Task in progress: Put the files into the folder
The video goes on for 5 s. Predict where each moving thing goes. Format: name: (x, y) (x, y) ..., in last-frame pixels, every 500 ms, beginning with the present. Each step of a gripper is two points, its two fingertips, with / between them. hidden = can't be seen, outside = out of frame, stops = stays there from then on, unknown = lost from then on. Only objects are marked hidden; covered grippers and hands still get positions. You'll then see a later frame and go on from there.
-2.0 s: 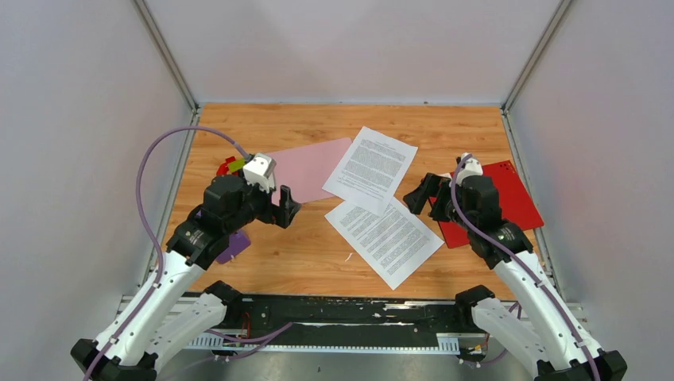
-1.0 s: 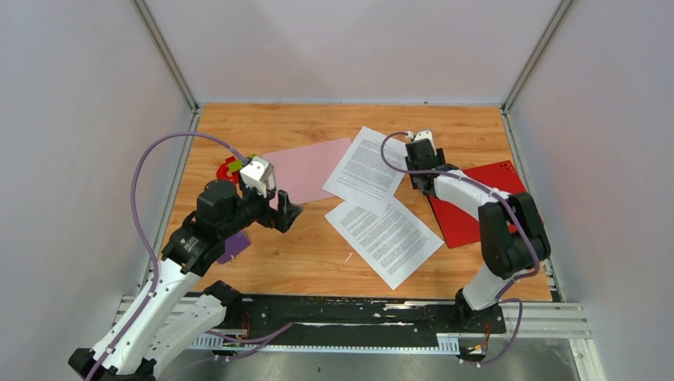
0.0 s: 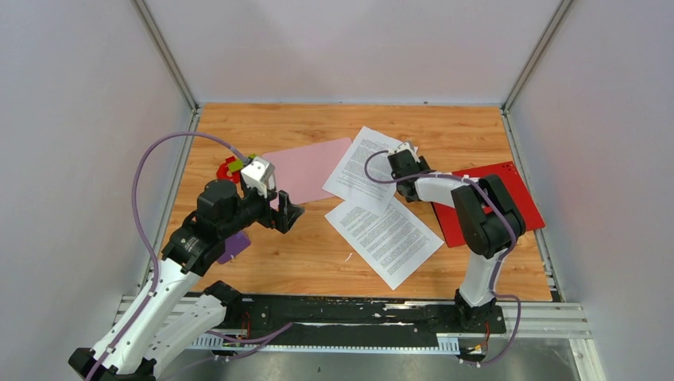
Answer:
red folder with black interior: (489, 203) (492, 203) (489, 203) (442, 205) (396, 209) (389, 217) stops
robot's left gripper: (279, 194)/(303, 208) (278, 194)/(303, 207) (273, 192)/(299, 204) (270, 191)/(297, 196) (289, 196)/(312, 198) (298, 210)/(318, 210) (314, 216)/(329, 217) (343, 216)/(354, 218) (349, 218)/(356, 220) stops
robot's right gripper: (429, 186)/(437, 181) (434, 186)/(436, 184) (431, 184)/(432, 183) (387, 189)/(388, 188) (355, 233)/(356, 232) (351, 250)/(358, 233) (394, 215)/(415, 211) (411, 212)/(432, 217) (414, 218)/(434, 224) (411, 215)/(430, 221) (410, 209)/(424, 216)

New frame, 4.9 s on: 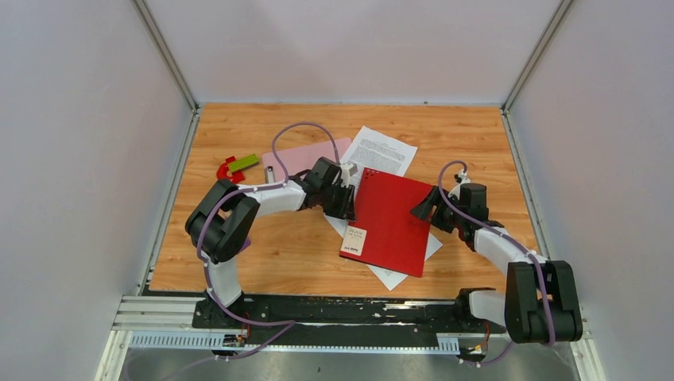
red folder with black interior: (389, 222) (388, 222) (388, 221) (388, 220) (387, 215) (384, 210) (383, 206) (380, 202) (375, 199) (370, 198) (367, 198)
robot's left gripper: (351, 219)/(356, 220) (349, 219)/(355, 220) (349, 215)/(352, 215) (351, 215)/(353, 215) (348, 215)/(353, 216) (346, 214)/(352, 215) (346, 214)/(357, 216) (355, 209)/(369, 211) (363, 195)/(377, 197) (365, 175)/(379, 176) (365, 162)/(381, 163)
robot's right gripper: (411, 211)/(427, 218) (414, 207)/(428, 214) (417, 214)/(433, 223) (414, 208)/(427, 216) (415, 198)/(426, 205) (414, 192)/(422, 195) (410, 186)/(416, 188) (397, 188)/(401, 190) (391, 181)/(394, 183) (384, 180)/(386, 180) (379, 178)/(381, 179)

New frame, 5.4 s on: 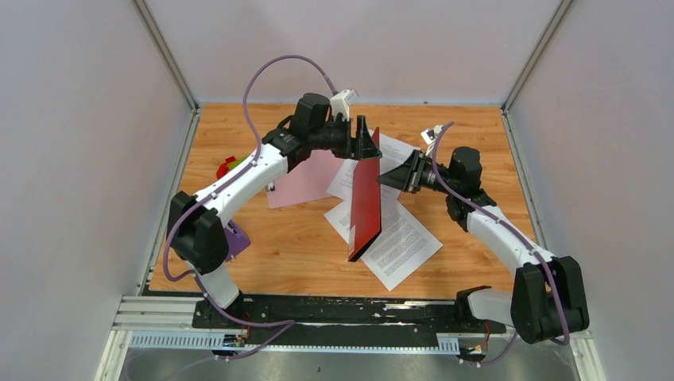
red folder with black interior: (365, 198) (365, 198) (365, 198) (365, 198) (365, 198) (364, 198) (358, 198) (346, 202) (342, 208) stops
robot's left gripper: (365, 152)/(382, 154) (367, 154)/(382, 155) (366, 151)/(379, 153) (365, 150)/(378, 152) (365, 150)/(378, 152) (364, 150)/(378, 152) (358, 150)/(374, 153) (355, 156)/(367, 159) (344, 160)/(351, 162) (305, 186)/(316, 186) (305, 198)/(316, 196)
robot's right gripper: (376, 178)/(378, 178) (376, 177)/(378, 178) (376, 177)/(379, 178) (376, 178)/(380, 178) (377, 179)/(381, 179) (378, 180)/(382, 181) (382, 181)/(387, 181) (391, 192)/(397, 193) (382, 193)/(390, 194) (366, 200)/(379, 205) (324, 250)/(332, 227)

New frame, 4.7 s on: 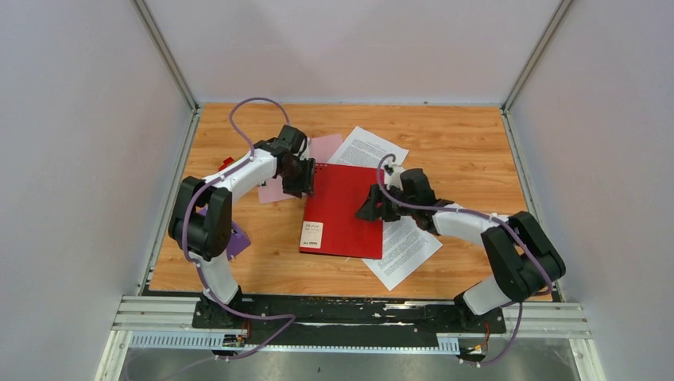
red folder with black interior: (343, 211) (343, 209) (343, 209) (344, 207) (346, 204) (351, 191) (349, 187) (348, 183) (348, 179) (342, 178) (340, 178)
printed sheet with short paragraphs: (361, 169) (361, 169) (361, 169) (361, 169) (363, 168) (364, 158) stops
robot's left gripper: (302, 196)/(314, 195) (306, 198)/(316, 196) (305, 203)/(315, 201) (304, 208)/(314, 207) (309, 208)/(316, 206) (310, 206)/(316, 205) (309, 212)/(315, 211) (311, 212)/(316, 211) (314, 213)/(319, 211) (319, 215)/(324, 214) (313, 216)/(321, 214)
robot's right gripper: (355, 215)/(370, 214) (326, 259)/(330, 235) (324, 256)/(325, 241) (328, 246)/(329, 239) (329, 239)/(327, 235) (336, 227)/(330, 218) (334, 216)/(333, 206) (331, 207)/(331, 194) (323, 202)/(327, 188) (317, 203)/(321, 188) (322, 201)/(331, 184)

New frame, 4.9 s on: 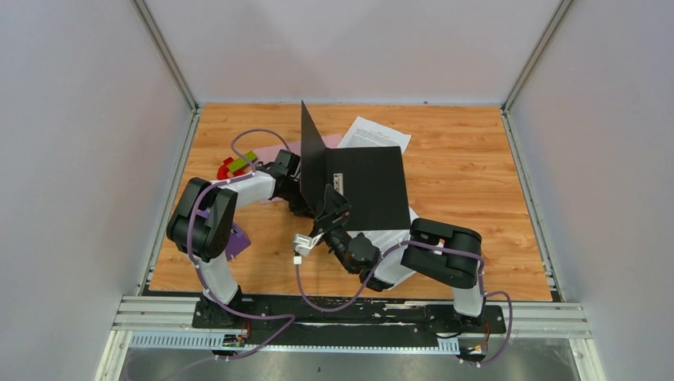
red folder with black interior: (339, 178) (344, 179) (345, 181) (344, 181) (342, 181) (337, 184) (331, 192) stops
robot's left gripper: (317, 217)/(324, 215) (304, 162)/(318, 157) (308, 149)/(322, 145) (307, 148)/(322, 144) (305, 149)/(319, 147) (303, 159)/(303, 159) (293, 170)/(293, 170) (292, 176)/(292, 176) stops
robot's right gripper: (319, 201)/(327, 185) (323, 199)/(335, 181) (322, 201)/(334, 183) (321, 202)/(332, 183) (319, 204)/(330, 185) (332, 196)/(352, 173) (389, 153)/(411, 150) (339, 196)/(350, 194) (332, 204)/(339, 204) (332, 209)/(336, 208) (328, 208)/(331, 208)

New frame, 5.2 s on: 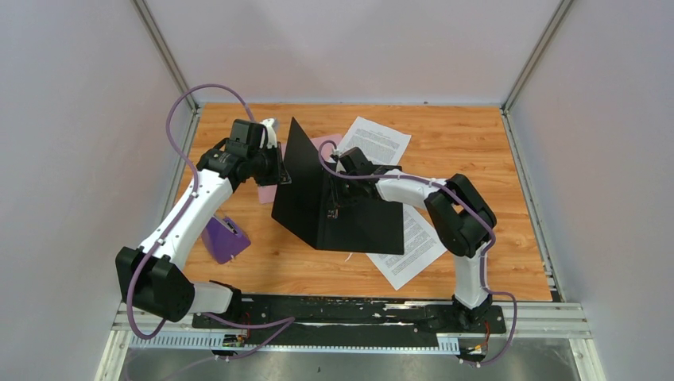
robot's right gripper: (327, 207)/(331, 207) (329, 210)/(331, 210) (331, 211)/(333, 211) (334, 210)/(335, 209) (334, 208)/(336, 207) (332, 209)/(334, 209) (332, 211)/(334, 210) (335, 211)/(336, 210) (338, 206)/(340, 205) (347, 208)/(350, 207) (334, 210)/(336, 209)

